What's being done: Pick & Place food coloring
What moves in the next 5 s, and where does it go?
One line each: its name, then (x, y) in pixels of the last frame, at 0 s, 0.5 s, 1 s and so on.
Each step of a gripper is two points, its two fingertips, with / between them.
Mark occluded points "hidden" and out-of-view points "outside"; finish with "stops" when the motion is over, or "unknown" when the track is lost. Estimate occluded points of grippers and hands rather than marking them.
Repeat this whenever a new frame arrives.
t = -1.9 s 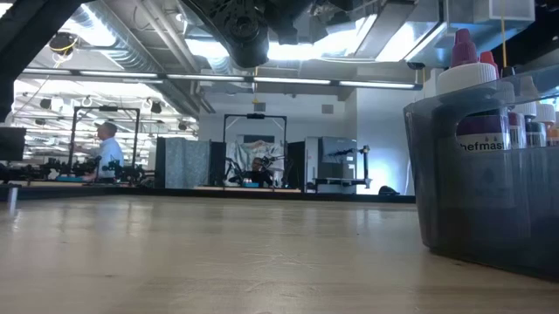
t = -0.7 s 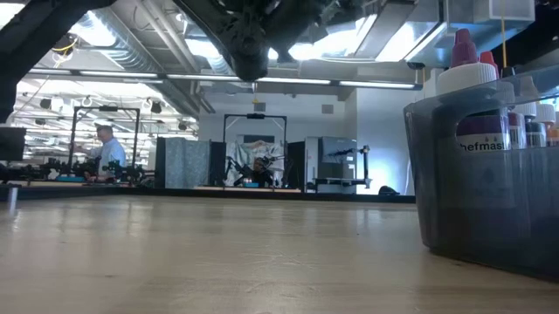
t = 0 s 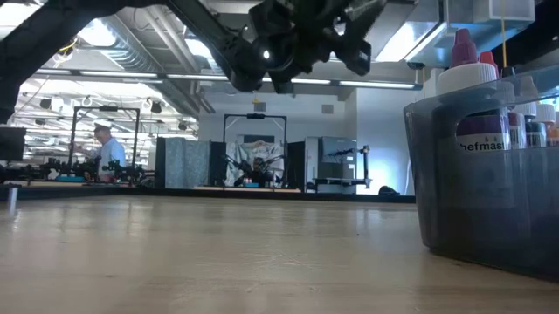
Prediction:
robot's left gripper: (380, 1)/outside (368, 55)/(357, 39) (363, 86)/(355, 70) (366, 76)/(357, 60) (366, 77)/(357, 59) (366, 77)/(357, 59) (366, 77)/(357, 59) (366, 76)/(357, 59) (347, 25)/(321, 3) outside (331, 103)/(358, 48)
robot's right gripper: outside outside outside outside outside outside outside outside outside/(551, 23) (508, 9)/(496, 19) (500, 12)/(489, 21)

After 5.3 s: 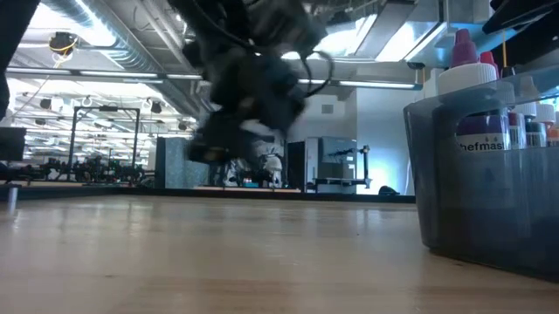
robot's left gripper: (267, 169)/(291, 139) (196, 171)/(201, 143) (209, 163)/(205, 124) (179, 161)/(157, 102) (104, 180)/(23, 160) (80, 176)/outside (37, 171)/outside (14, 163)/outside (14, 182)/outside outside (90, 175)/(62, 172)
robot's right gripper: (500, 12)/(489, 21) (500, 12)/(489, 22) (499, 12)/(489, 22) (487, 11)/(479, 19) (478, 10)/(472, 17) stops

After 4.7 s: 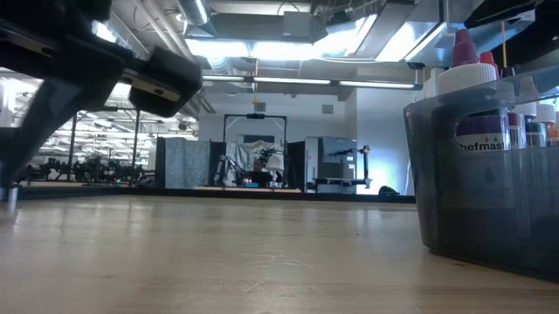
small dark food coloring bottle with white cap: hidden (211, 164) (385, 46) (388, 116) (376, 194) stops
robot's left gripper: outside (208, 154)/(197, 151) (377, 37)/(378, 31) (383, 104)/(385, 102) (374, 186)/(376, 186) (374, 188)/(377, 188) (374, 188)/(379, 188) (367, 144)/(374, 142) (369, 106)/(376, 99) (350, 123)/(357, 115) (341, 149)/(347, 143)
robot's right gripper: (475, 9)/(469, 16) (474, 4)/(468, 12) (487, 12)/(479, 20) (475, 19)/(468, 25) (473, 38)/(466, 43) (473, 42)/(466, 47) (473, 42)/(466, 47) (465, 45)/(459, 48) (442, 58)/(436, 61) (403, 86)/(393, 88) (382, 144)/(367, 142)

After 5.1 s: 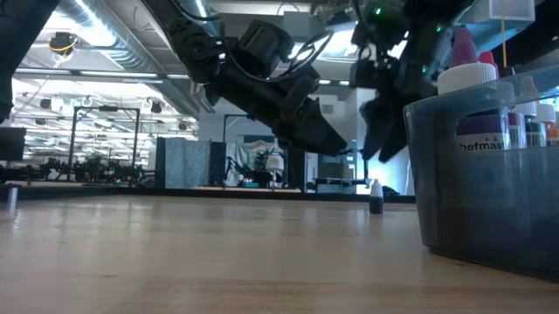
small dark food coloring bottle with white cap: (376, 197) (376, 197) (375, 187) (374, 177) (380, 154) hidden hidden hidden hidden hidden hidden
robot's left gripper: (339, 152)/(346, 146) (337, 157)/(343, 151) (337, 157)/(343, 151) (337, 157)/(343, 151) (329, 166)/(333, 163) (325, 169)/(330, 167) stops
robot's right gripper: (380, 154)/(365, 152) (377, 187)/(365, 185) (378, 189)/(372, 188) (376, 188)/(373, 188) (407, 105)/(403, 106) outside outside outside outside outside outside

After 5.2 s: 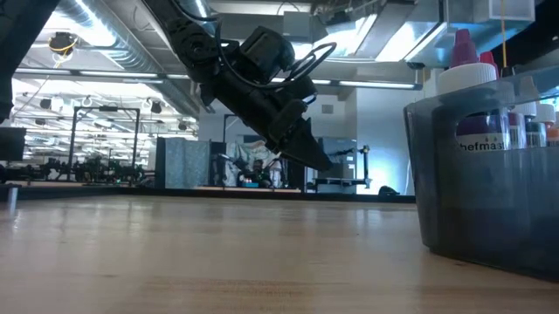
robot's left gripper: (326, 168)/(331, 167) (346, 117)/(349, 107) (273, 88)/(272, 75) (221, 67)/(216, 51) (192, 72)/(185, 55) (180, 72)/(171, 55) (163, 65)/(154, 48) (155, 51)/(143, 34) stops
robot's right gripper: outside outside/(542, 3) outside (516, 21)/(494, 33) (483, 33)/(467, 42) (468, 45)/(455, 53) (474, 44)/(460, 51) (467, 44)/(453, 51) (449, 63)/(440, 69) (449, 64)/(441, 76) (449, 64)/(441, 75)

